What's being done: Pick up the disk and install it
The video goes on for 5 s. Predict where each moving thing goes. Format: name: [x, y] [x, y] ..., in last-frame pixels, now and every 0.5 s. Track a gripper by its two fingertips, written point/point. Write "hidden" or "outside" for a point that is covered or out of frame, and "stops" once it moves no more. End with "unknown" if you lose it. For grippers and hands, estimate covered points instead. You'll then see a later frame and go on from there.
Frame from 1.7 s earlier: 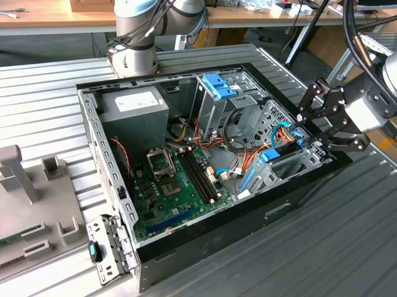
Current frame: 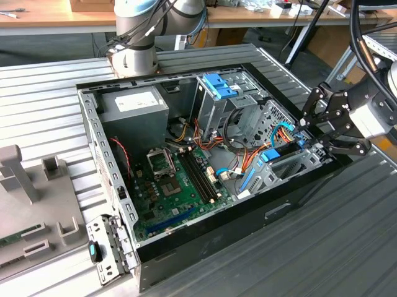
blue SATA cable: [281, 132] [281, 132] [281, 132] [280, 133] [278, 134] [277, 136] [277, 138] [275, 137] stops
gripper: [298, 129]/[307, 142] [299, 131]/[305, 139] [301, 134]/[303, 137] [301, 134]/[303, 137] [298, 135]/[300, 138] [293, 140]/[296, 142] [293, 143]/[296, 145] [290, 139]/[292, 142] [291, 141]/[293, 144] [288, 138]/[290, 140] [290, 140]/[293, 143]

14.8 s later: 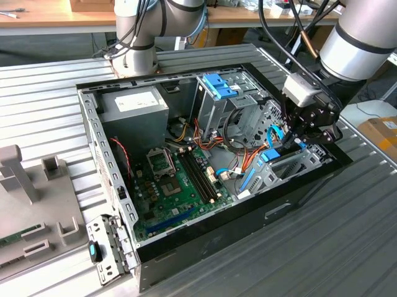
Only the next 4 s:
gripper: [289, 140]/[291, 143] [288, 141]/[290, 143] [287, 142]/[289, 144] [287, 142]/[289, 144] [287, 143]/[289, 145] [287, 143]/[289, 145] [285, 140]/[291, 148] [289, 134]/[296, 142] [293, 128]/[300, 136]

